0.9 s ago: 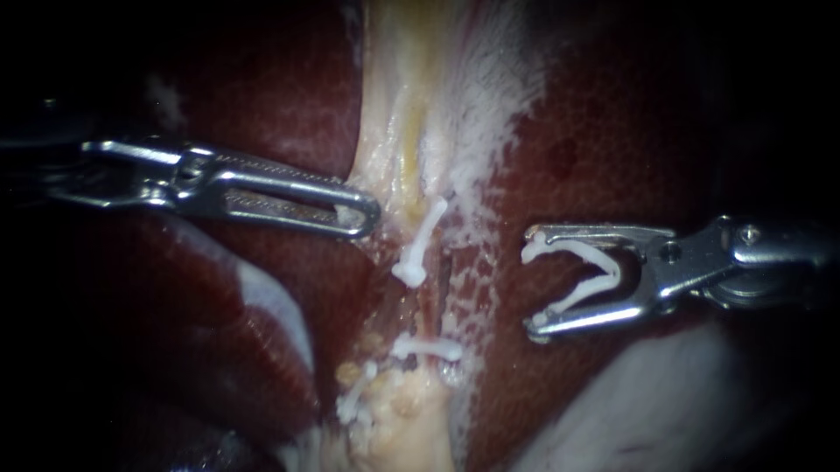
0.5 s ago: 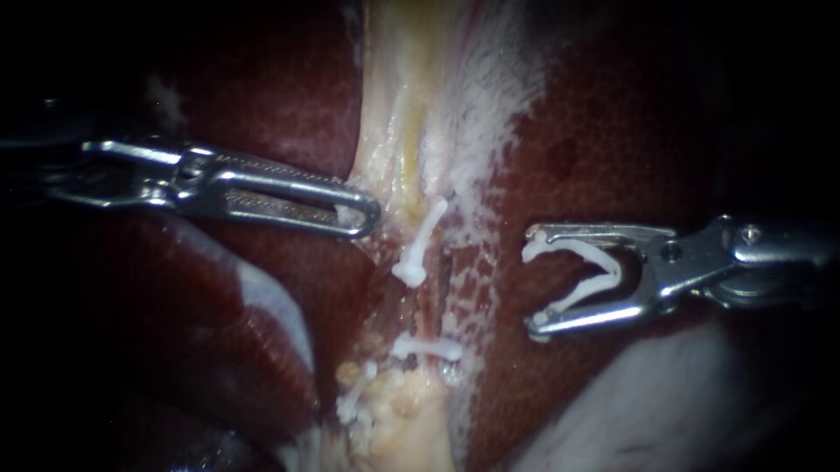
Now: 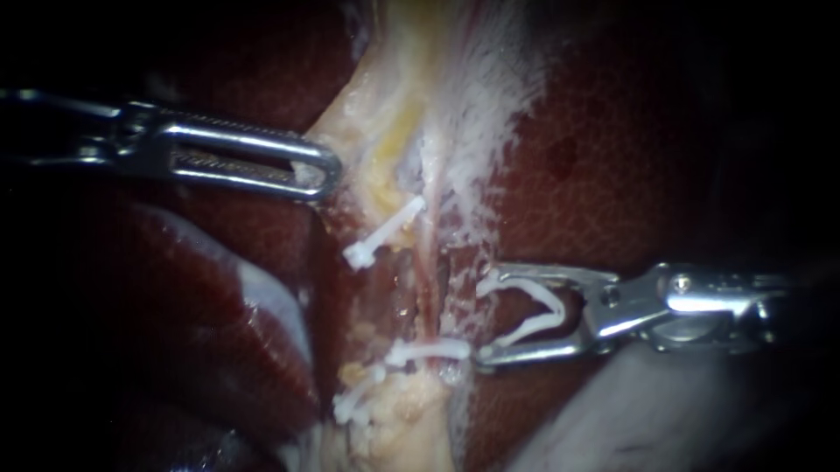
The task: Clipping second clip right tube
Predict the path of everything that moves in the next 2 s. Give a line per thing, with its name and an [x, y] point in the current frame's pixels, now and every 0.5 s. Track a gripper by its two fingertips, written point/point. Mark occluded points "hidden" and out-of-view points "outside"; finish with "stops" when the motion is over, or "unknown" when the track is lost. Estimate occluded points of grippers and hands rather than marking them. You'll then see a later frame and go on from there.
open white surgical clip: [524, 315] [469, 333] [450, 351] [439, 363] [441, 366]
closed white surgical clip: [383, 233] [370, 257] [366, 247] [364, 241] [364, 240]
closed white surgical clip: [428, 351] [415, 364] stops
pale gallbladder tissue: [386, 121] [374, 134] [372, 130] stops
left gripper: [337, 177]/[336, 164] [320, 205]/[319, 190] [315, 191]/[314, 178] [312, 183]/[311, 170] [312, 182]/[311, 169]
right gripper: [482, 271]/[475, 359] [434, 291]/[421, 376] [415, 313]/[403, 398] [404, 328]/[393, 411] [406, 330]/[395, 413]

